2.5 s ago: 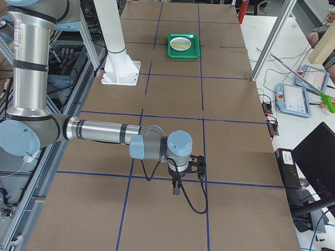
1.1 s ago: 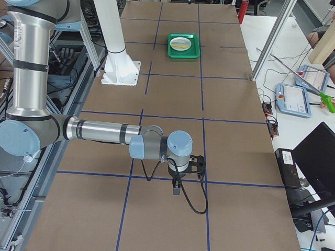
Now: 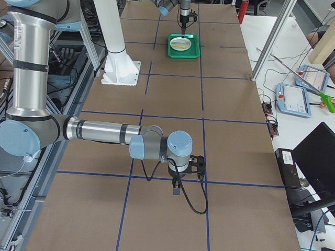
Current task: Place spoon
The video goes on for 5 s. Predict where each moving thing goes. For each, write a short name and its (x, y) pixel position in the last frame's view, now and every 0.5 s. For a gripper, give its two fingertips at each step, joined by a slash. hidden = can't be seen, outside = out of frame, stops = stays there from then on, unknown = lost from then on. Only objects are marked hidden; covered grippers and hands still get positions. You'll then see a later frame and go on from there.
yellow plastic spoon: (181, 47) (181, 47) (181, 47) (181, 47) (181, 47) (181, 47) (181, 46) (184, 38) (187, 30) (186, 38) (184, 44)
right gripper: (183, 38)/(183, 36) (182, 42)/(182, 40) (181, 46)/(181, 44) (181, 48)/(181, 46) (181, 48)/(181, 46) (181, 48)/(181, 47) (181, 47)/(181, 46) (184, 39)/(184, 38) (188, 31)/(188, 30) (186, 39)/(186, 38) (185, 45)/(185, 44)

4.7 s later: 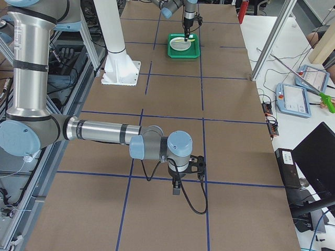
yellow plastic spoon: (185, 40) (183, 47) (182, 52) stops
right gripper: (186, 41)/(186, 40) (184, 48)/(184, 47) (183, 52)/(183, 51) (184, 52)/(184, 50) (190, 38)/(190, 36) (198, 18)/(198, 16) outside outside outside outside outside

